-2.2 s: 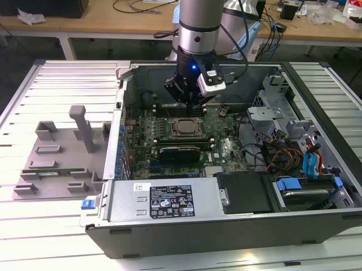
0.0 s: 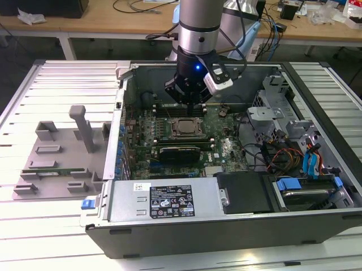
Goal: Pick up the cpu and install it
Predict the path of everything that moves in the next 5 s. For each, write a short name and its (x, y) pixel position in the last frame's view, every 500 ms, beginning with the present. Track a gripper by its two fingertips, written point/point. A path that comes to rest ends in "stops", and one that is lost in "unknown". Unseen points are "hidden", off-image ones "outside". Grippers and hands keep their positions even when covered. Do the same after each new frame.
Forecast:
gripper: (189, 115)/(189, 115) (189, 115)/(189, 115) (189, 115)/(189, 115) (189, 115)/(189, 115) (189, 115)/(189, 115) (189, 115)/(189, 115) (186, 115)/(185, 115) (183, 115)/(183, 115) stops

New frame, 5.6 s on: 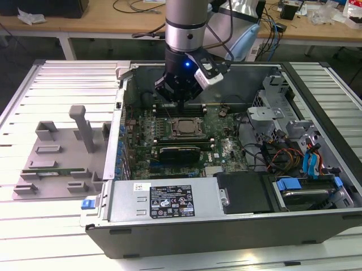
metal CPU socket lever: (166, 110) (166, 110) (166, 110) (166, 110) (166, 110) (167, 110) (168, 110) (169, 109) (170, 109) (174, 109) (178, 111)
gripper: (179, 112)/(179, 112) (173, 111)/(173, 111) (163, 110)/(163, 110) (156, 107)/(155, 108) (157, 107)/(156, 107) (160, 106)/(160, 106) (162, 106)/(162, 106) (165, 106)/(165, 106) (167, 106)/(167, 106) (170, 106)/(170, 106) (173, 106)/(173, 106)

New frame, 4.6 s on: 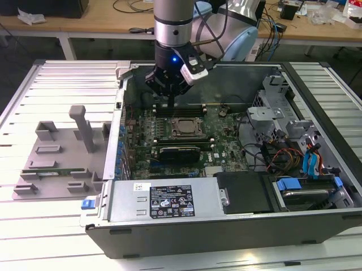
metal CPU socket lever: (174, 109) (180, 111) (183, 113) (183, 113) (183, 113) (183, 113) (183, 113) (183, 114) (184, 115) stops
gripper: (171, 106)/(171, 106) (173, 106)/(173, 106) (173, 106)/(173, 106) (173, 107)/(173, 107) (175, 109)/(175, 109) (176, 111)/(175, 111) (178, 113)/(178, 113) (180, 114)/(180, 114) (182, 115)/(182, 115) (184, 116)/(184, 116) (189, 117)/(188, 117)

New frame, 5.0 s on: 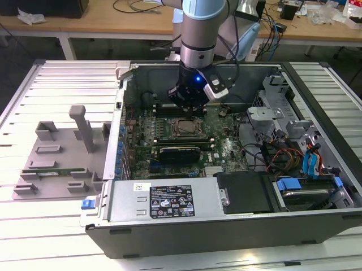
gripper: (189, 117)/(188, 117) (189, 117)/(189, 117) (190, 118)/(190, 118) (190, 116)/(190, 116) (191, 118)/(190, 118) (191, 124)/(191, 124) (192, 126)/(192, 126) (192, 125)/(192, 125) (193, 121)/(192, 121) (193, 117)/(193, 117) (193, 116)/(193, 116)

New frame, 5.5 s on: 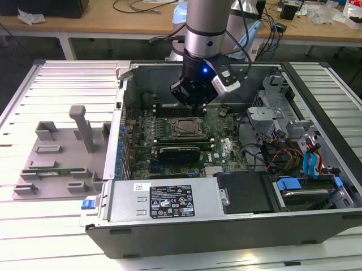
gripper: (194, 115)/(193, 115) (194, 113)/(194, 113) (194, 113)/(194, 113) (194, 113)/(194, 113) (194, 115)/(194, 115) (195, 118)/(194, 118) (195, 121)/(195, 121) (194, 120)/(194, 120) (193, 122)/(193, 122) (193, 125)/(192, 125) (192, 128)/(192, 128)

